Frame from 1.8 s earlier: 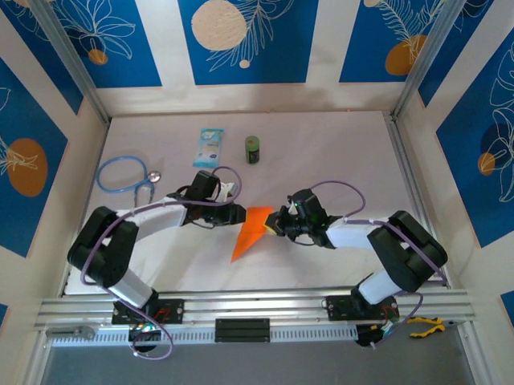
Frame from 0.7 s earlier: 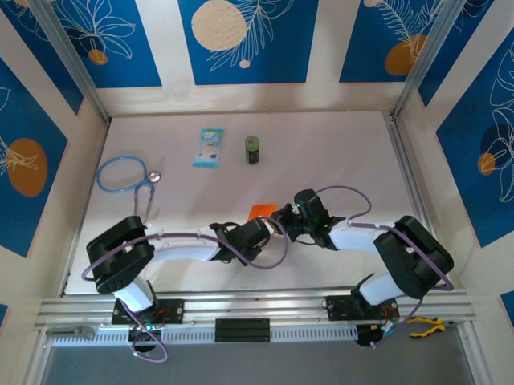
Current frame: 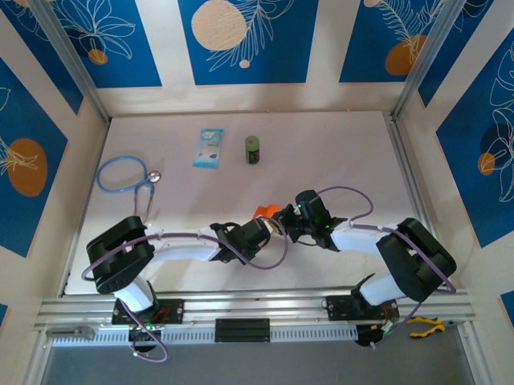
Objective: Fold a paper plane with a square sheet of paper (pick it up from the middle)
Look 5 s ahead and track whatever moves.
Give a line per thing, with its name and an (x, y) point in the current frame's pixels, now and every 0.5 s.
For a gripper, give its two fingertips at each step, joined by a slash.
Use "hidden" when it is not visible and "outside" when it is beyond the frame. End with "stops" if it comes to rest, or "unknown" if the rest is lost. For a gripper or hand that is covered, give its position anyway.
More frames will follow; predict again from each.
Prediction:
orange folded paper: (259, 227) (260, 226) (264, 227) (267, 228) (269, 227) (270, 227) (270, 226) (269, 226) (267, 226) (263, 225) (262, 227)
robot's left gripper: (246, 241)/(248, 244) (247, 242)/(248, 243) (255, 245)/(255, 245) (259, 248)/(260, 248) (263, 249)/(263, 249) (265, 244)/(265, 244) (266, 244)/(266, 244) (266, 243)/(266, 243) (262, 242)/(262, 242) (257, 242)/(258, 242) (257, 244)/(258, 244)
robot's right gripper: (270, 221)/(270, 221) (271, 220)/(271, 220) (280, 222)/(285, 228) (294, 227)/(302, 235) (294, 230)/(302, 238) (287, 231)/(292, 234) (280, 229)/(283, 230) (274, 226)/(276, 227) (271, 224)/(273, 225) (269, 224)/(271, 225) (262, 224)/(263, 224)

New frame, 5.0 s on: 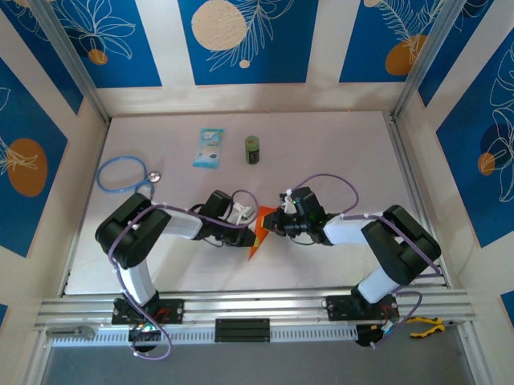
robot's left gripper: (257, 244)/(258, 244) (256, 244)/(256, 244) (256, 244)/(256, 244) (256, 245)/(257, 245) (255, 244)/(256, 244) (252, 249)/(252, 249) (249, 254)/(249, 254) (247, 257)/(247, 257) (244, 257)/(246, 257) (242, 257)/(244, 256) (252, 243)/(252, 243)

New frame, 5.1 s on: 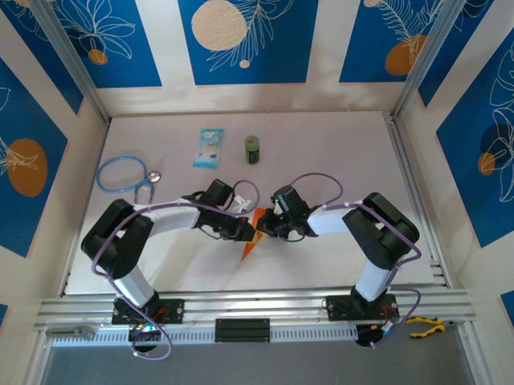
robot's left gripper: (256, 241)/(257, 241) (255, 249)/(255, 249) (249, 253)/(249, 253) (238, 260)/(238, 260) (247, 244)/(247, 244) (254, 238)/(255, 238) stops
robot's right gripper: (258, 228)/(259, 228) (259, 228)/(259, 228) (258, 229)/(259, 229) (258, 229)/(259, 229) (258, 229)/(259, 229) (258, 228)/(259, 229) (269, 223)/(270, 223) (269, 224)/(270, 225) (264, 224)/(265, 225) (281, 215)/(283, 216) (288, 208)/(289, 209)

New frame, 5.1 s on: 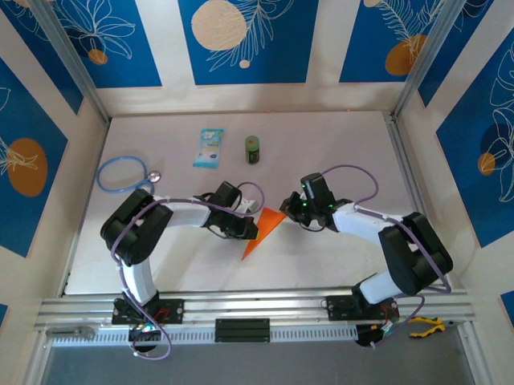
robot's left gripper: (257, 239)/(258, 239) (258, 239)/(258, 239) (258, 239)/(258, 239) (258, 239)/(258, 239) (255, 241)/(256, 241) (267, 236)/(268, 236) (256, 248)/(258, 249) (252, 253)/(252, 253) (253, 253)/(253, 253) (254, 250)/(254, 250) (255, 247)/(255, 247)
robot's right gripper: (283, 209)/(283, 209) (273, 217)/(273, 217) (288, 207)/(289, 209) (277, 218)/(278, 219) (282, 215)/(282, 215) (281, 216)/(281, 216) (279, 216)/(279, 217) (273, 214)/(274, 214) (261, 233)/(261, 234) (280, 219)/(281, 219) (285, 214)/(287, 215)

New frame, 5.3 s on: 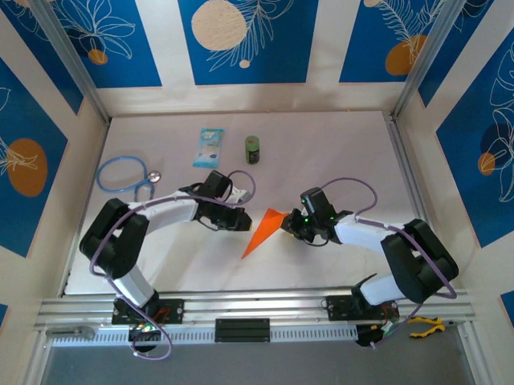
orange folded paper: (265, 229) (265, 229) (265, 229) (266, 229) (268, 229) (271, 229) (267, 226) (260, 221) (257, 221) (256, 223) (255, 225)
robot's left gripper: (248, 229)/(251, 229) (247, 233)/(250, 233) (251, 237)/(253, 237) (252, 238)/(255, 238) (259, 239)/(262, 239) (261, 239)/(265, 238) (264, 238)/(264, 238) (256, 228)/(256, 228) (252, 231)/(253, 231) stops
robot's right gripper: (284, 226)/(287, 228) (283, 229)/(286, 231) (281, 231)/(283, 233) (280, 231)/(283, 233) (278, 230)/(281, 232) (277, 230)/(279, 232) (274, 229)/(277, 231) (264, 221)/(272, 226) (258, 219)/(265, 222) (265, 227)/(265, 227) (263, 228)/(263, 228)

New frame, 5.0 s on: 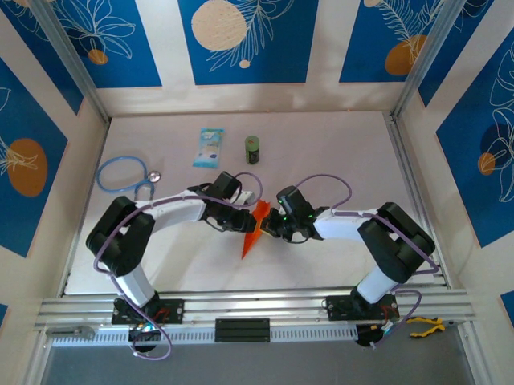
orange folded paper: (255, 225) (255, 225) (254, 225) (254, 225) (254, 225) (253, 225) (253, 224) (252, 222) (242, 213) stops
robot's left gripper: (250, 230)/(254, 231) (249, 225)/(256, 227) (248, 227)/(255, 228) (246, 231)/(254, 232) (246, 237)/(254, 238) (245, 238)/(251, 239) (247, 238)/(253, 239) (248, 238)/(250, 238) (235, 225)/(238, 225) stops
robot's right gripper: (263, 228)/(263, 228) (262, 228)/(262, 228) (262, 228)/(262, 228) (262, 228)/(262, 228) (262, 227)/(262, 227) (261, 227)/(261, 227) (260, 226)/(260, 226) (261, 227)/(261, 227) (276, 225)/(281, 228) (282, 225)/(287, 229) (284, 227)/(289, 230)

